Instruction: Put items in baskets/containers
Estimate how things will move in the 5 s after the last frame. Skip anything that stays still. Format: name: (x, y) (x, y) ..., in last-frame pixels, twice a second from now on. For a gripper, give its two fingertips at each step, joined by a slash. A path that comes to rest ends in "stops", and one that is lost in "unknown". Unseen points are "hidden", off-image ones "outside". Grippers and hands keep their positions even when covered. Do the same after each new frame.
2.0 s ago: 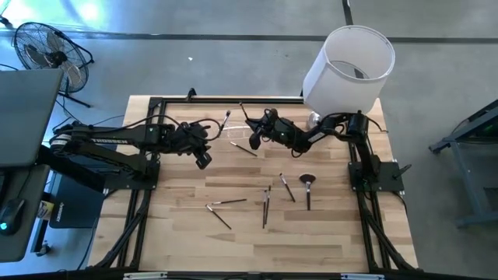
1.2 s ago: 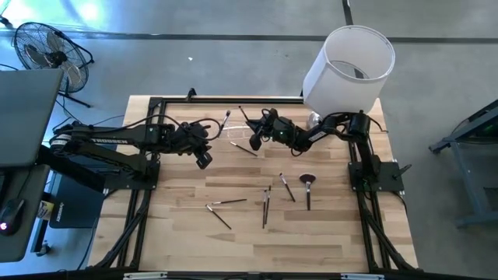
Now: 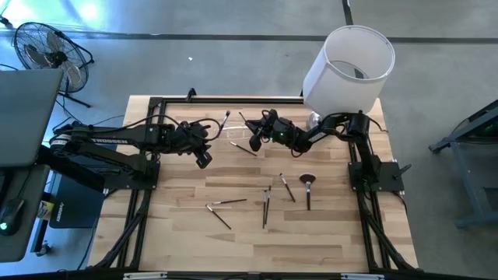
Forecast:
robot's left gripper: (208, 142)/(211, 145) (209, 143)/(211, 147) (211, 151)/(214, 155) (221, 167)/(224, 171) (235, 183)/(237, 185) (235, 196)/(235, 196) (223, 193)/(223, 193) (222, 181)/(222, 181) (210, 177)/(210, 177) (203, 179)/(203, 179) (204, 179)/(204, 179)
robot's right gripper: (246, 124)/(247, 122) (242, 127)/(242, 126) (240, 167)/(240, 166) (261, 178)/(261, 178) (287, 184)/(287, 184) (286, 187)/(286, 187) (279, 184)/(279, 184) (273, 184)/(273, 184) (272, 185)/(273, 185) (268, 185)/(272, 184) (271, 189)/(274, 188)

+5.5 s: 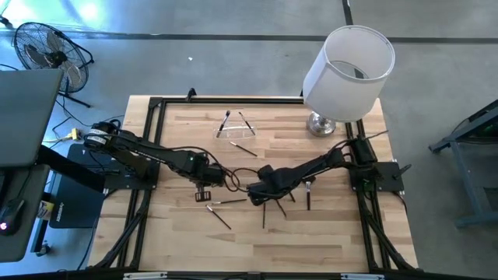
slim black makeup brush: (276, 201) (278, 198) (277, 191) (265, 173) (263, 169) (263, 169) (263, 169) (263, 169) (263, 169) (262, 168) (267, 176)
robot's left gripper: (208, 180)/(208, 180) (221, 182)/(221, 182) (232, 184)/(232, 184) (250, 182)/(250, 183) (249, 178)/(251, 184) (228, 175)/(230, 179) (216, 176)/(217, 180) (214, 178)/(215, 182) (214, 178)/(215, 182) (215, 177)/(216, 181) (217, 174)/(218, 178)
robot's right gripper: (269, 184)/(269, 184) (271, 182)/(271, 182) (272, 181)/(272, 181) (271, 173)/(271, 173) (272, 172)/(272, 172) (261, 169)/(261, 169) (250, 159)/(250, 159) (249, 156)/(251, 154) (251, 159)/(253, 156) (252, 161)/(252, 161) (254, 167)/(254, 167)

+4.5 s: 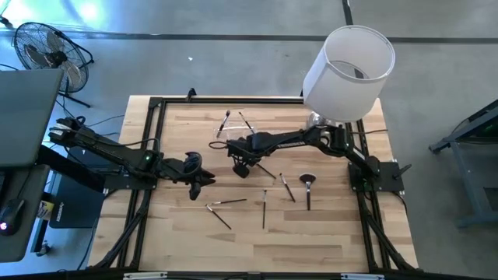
slim black makeup brush: (262, 168) (267, 176) (268, 176) (260, 174) (258, 171) (258, 170) (258, 167) (255, 167) (251, 159) (237, 129) (230, 107)
robot's left gripper: (215, 177)/(216, 181) (217, 174)/(218, 178) (218, 173)/(219, 177) (231, 170)/(231, 175) (255, 167)/(256, 172) (263, 168)/(263, 173) (263, 167)/(263, 168) (260, 170)/(260, 171) (255, 156)/(256, 157) (241, 125)/(242, 125) (235, 104)/(236, 104)
robot's right gripper: (252, 161)/(252, 161) (254, 167)/(254, 167) (256, 170)/(256, 170) (255, 161)/(255, 161) (257, 163)/(257, 163) (257, 162)/(257, 162) (257, 162)/(257, 162) (261, 163)/(261, 163) (286, 171)/(286, 171) (288, 167)/(288, 167) (284, 156)/(284, 156)

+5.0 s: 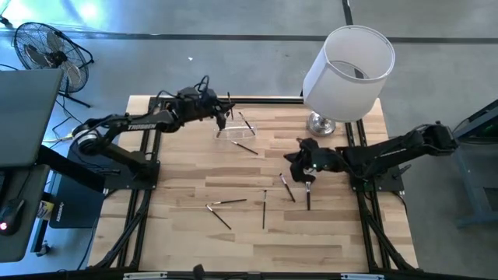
slim black makeup brush: (230, 107) (237, 118) (238, 123) stops
robot's left gripper: (235, 104)/(236, 104) (241, 115)/(242, 116) (240, 113)/(242, 117) (238, 101)/(241, 105) (249, 125)/(251, 131) (240, 159)/(244, 164) (214, 188)/(219, 189) (208, 198)/(207, 204) (205, 201)/(204, 207) (206, 203)/(205, 208) (205, 208)/(204, 208)
robot's right gripper: (284, 156)/(284, 156) (283, 144)/(283, 144) (284, 140)/(284, 140) (285, 139)/(285, 139) (282, 148)/(282, 148) stops

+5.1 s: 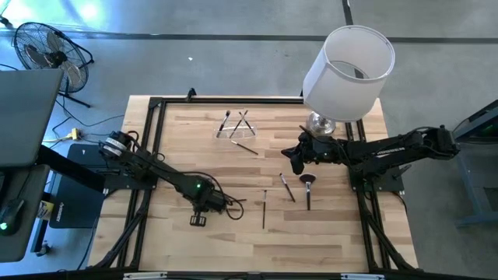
slim black makeup brush: (221, 210) (223, 204) (240, 184) (256, 168) (262, 167) (263, 169) (266, 171) (269, 170) (261, 150) (254, 131) (252, 128)
robot's left gripper: (203, 209)/(203, 210) (204, 209)/(204, 209) (229, 194)/(229, 194) (245, 183)/(245, 183) (250, 184)/(250, 184) (253, 185)/(253, 185) (255, 181)/(256, 181) (255, 175)/(258, 176) (235, 146)/(238, 148) (206, 134)/(207, 135) (199, 140)/(200, 140)
robot's right gripper: (281, 152)/(281, 152) (281, 160)/(281, 159) (292, 169)/(292, 169) (274, 176)/(273, 173) (261, 174)/(259, 168) (261, 169)/(260, 167) (263, 167)/(263, 167) (268, 172)/(268, 172) (267, 168)/(267, 167) (250, 132)/(250, 131) (237, 111)/(238, 111)

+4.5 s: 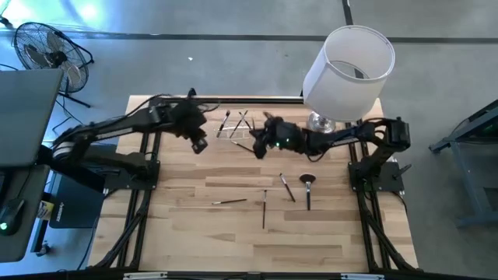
slim black makeup brush: (254, 131) (252, 128) (250, 125) (248, 122) stops
robot's left gripper: (206, 134)/(207, 135) (199, 140)/(200, 140) (199, 139)/(199, 139) (200, 140)/(200, 141) (200, 141)/(200, 142) (205, 143)/(205, 143) (221, 158)/(221, 159) (243, 173)/(243, 173) (247, 177)/(247, 177) (245, 169)/(245, 169) (242, 161)/(242, 161)
robot's right gripper: (250, 132)/(250, 131) (237, 111)/(238, 111) (244, 111)/(245, 110) (243, 115)/(245, 114) (243, 111)/(246, 109) (253, 126)/(255, 123) (273, 157)/(273, 156) (290, 174)/(290, 174) (292, 177)/(292, 177) (287, 176)/(287, 176) (285, 182)/(285, 182)

